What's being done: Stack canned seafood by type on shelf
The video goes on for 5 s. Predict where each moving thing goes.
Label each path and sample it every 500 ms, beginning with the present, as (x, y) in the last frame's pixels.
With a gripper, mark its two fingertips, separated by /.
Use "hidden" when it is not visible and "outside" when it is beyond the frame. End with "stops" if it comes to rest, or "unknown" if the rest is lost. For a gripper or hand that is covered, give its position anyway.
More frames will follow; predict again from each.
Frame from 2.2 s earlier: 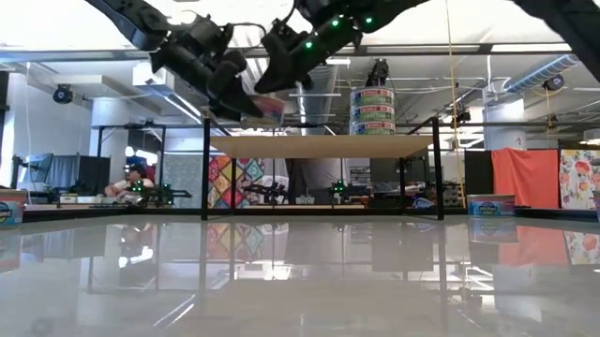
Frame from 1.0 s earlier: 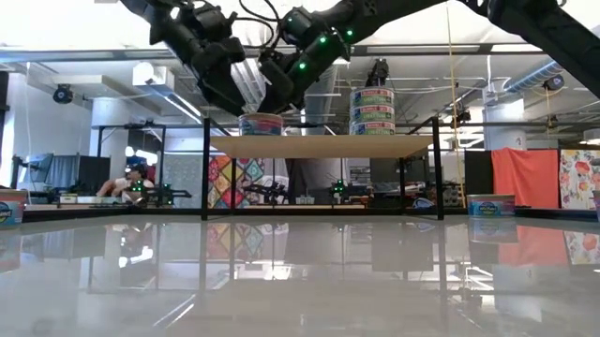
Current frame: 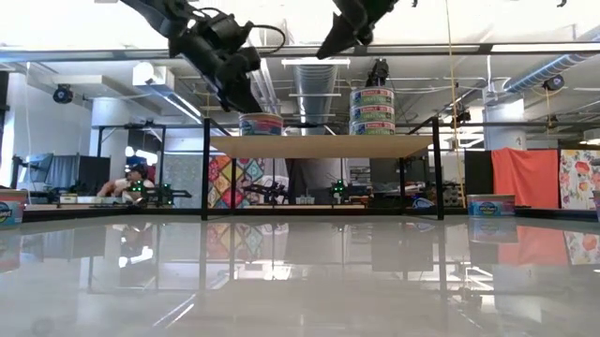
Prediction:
robot's left gripper: (264, 117)/(264, 117) (277, 128)/(277, 128) (269, 124)/(269, 124) (267, 134)/(267, 134) (268, 131)/(268, 131) (263, 109)/(263, 109) (264, 126)/(264, 126) (266, 127)/(266, 127) (268, 110)/(268, 110) (237, 46)/(237, 46) (31, 112)/(31, 112)
robot's right gripper: (318, 58)/(318, 58) (336, 56)/(336, 56) (339, 55)/(339, 55) (337, 55)/(337, 55) (337, 55)/(337, 55) (338, 55)/(338, 55) (338, 55)/(338, 56) (338, 55)/(338, 56) (337, 54)/(337, 54) (335, 44)/(335, 44) outside

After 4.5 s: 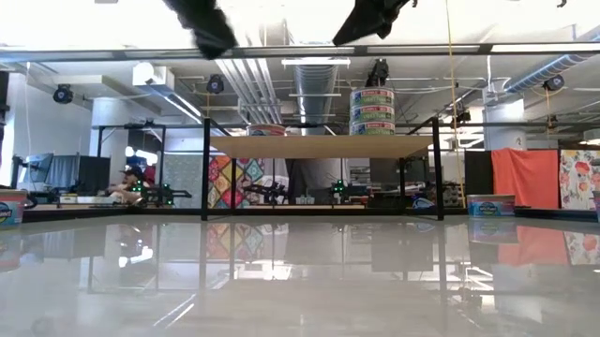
blue and pink salmon can: (3, 209) (3, 209) (3, 209) (5, 209) (58, 210) (134, 212) (140, 214) (140, 214) (140, 214) (140, 214) (121, 215)
robot's left gripper: (237, 46)/(237, 46) (31, 112)/(31, 112) (1, 161)/(1, 161) outside (38, 197)/(38, 197) (123, 157)/(122, 157) (17, 138)/(14, 137) (31, 205)/(14, 189) (77, 239)/(67, 235) (105, 239)/(103, 249) (113, 237)/(103, 251)
robot's right gripper: (335, 44)/(335, 44) outside outside outside outside outside (321, 53)/(321, 53) (308, 91)/(308, 91) (289, 131)/(289, 131) (215, 196)/(215, 196) (170, 203)/(170, 203)

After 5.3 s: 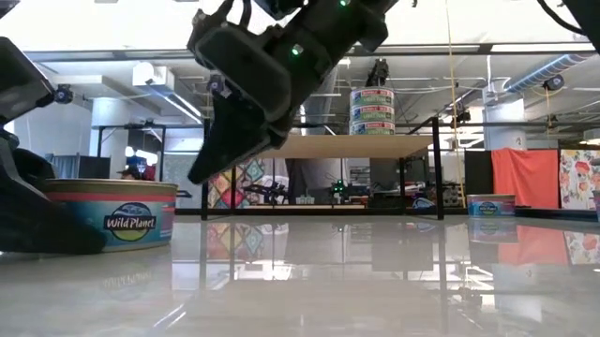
blue and pink salmon can: (110, 215) (100, 216) (120, 216) (136, 215) (137, 215) (139, 215) (141, 216) (148, 216) (161, 208) (198, 141) (235, 75)
robot's left gripper: (107, 237)/(92, 251) (72, 224)/(29, 220) (61, 223)/(41, 234) (38, 195)/outside (92, 217)/(81, 213) (132, 215)/(142, 210) (151, 219)/(153, 227) (163, 219)/(163, 237) (164, 214)/(163, 228) (189, 90)/(190, 78) (240, 76)/(235, 57)
robot's right gripper: (198, 176)/(198, 176) (210, 184)/(210, 184) (187, 169)/(187, 169) (218, 194)/(218, 194) (222, 195)/(222, 195) (210, 187)/(210, 187) (211, 191)/(211, 191) (217, 196)/(217, 196) (233, 198)/(233, 198) (297, 44)/(297, 44) (274, 22)/(274, 22)

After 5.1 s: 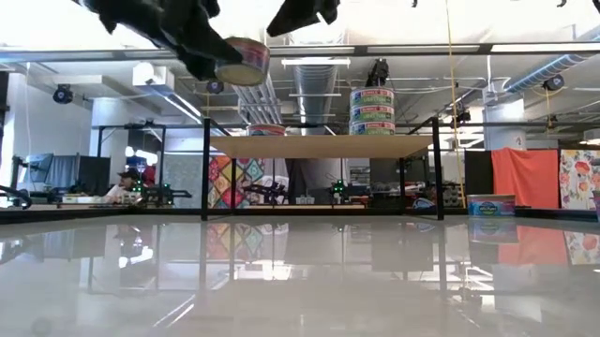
blue and pink salmon can: (242, 62) (262, 94) (268, 117) (268, 123) (267, 124) (266, 124) (264, 124) (262, 124) stops
robot's left gripper: (245, 78)/(241, 60) (264, 104)/(259, 96) (267, 125)/(266, 120) (257, 136)/(260, 132) (249, 111)/(252, 103) (254, 107)/(264, 104) (241, 116)/(253, 120) (238, 113)/(248, 117) (238, 114)/(248, 120) stops
robot's right gripper: (271, 30)/(271, 30) (265, 64)/(265, 64) (267, 90)/(267, 90) (267, 121)/(267, 121) (262, 117)/(262, 117) (276, 67)/(276, 67) (308, 40)/(308, 40) (310, 45)/(310, 45) (311, 45)/(311, 45) (314, 50)/(314, 50) (314, 51)/(314, 51)

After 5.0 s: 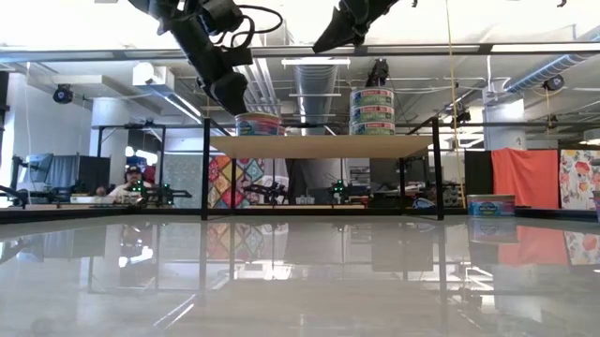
robot's left gripper: (235, 115)/(246, 122) (250, 105)/(259, 105) (252, 117)/(262, 121) (249, 116)/(259, 120) (251, 116)/(261, 119) (251, 117)/(261, 119) (252, 111)/(261, 114) (271, 67)/(278, 62) outside outside (297, 21)/outside
robot's right gripper: (314, 51)/(314, 51) (315, 52)/(315, 52) (315, 52)/(315, 52) (315, 52)/(315, 52) (316, 53)/(316, 53) (317, 54)/(317, 54) (317, 54)/(317, 54) (314, 43)/(314, 43) outside (417, 45)/(417, 45) outside

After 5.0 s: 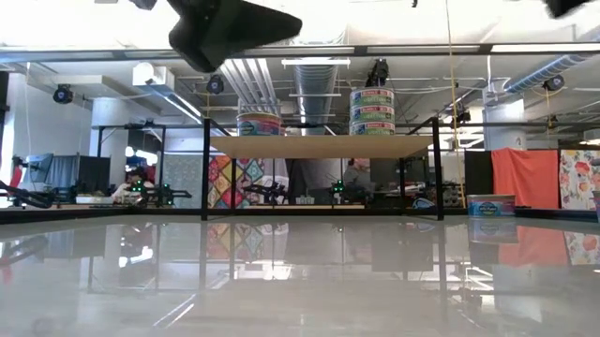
blue and pink salmon can: (598, 206) (598, 206) (598, 206) (598, 206) (598, 206) (584, 213) (560, 225) (528, 224) (480, 222) (453, 223) (456, 223)
robot's left gripper: (297, 21)/outside (326, 36)/outside (328, 36)/outside (314, 76)/outside (331, 84)/(344, 8) (351, 157)/(392, 107) (376, 212)/(455, 175) (379, 186)/(462, 190) (330, 199)/(383, 168) (375, 253)/(478, 280) (351, 244)/(414, 290)
robot's right gripper: outside outside outside outside outside outside outside outside (593, 193)/(593, 193) (564, 198)/(564, 199) (583, 196)/(583, 196)

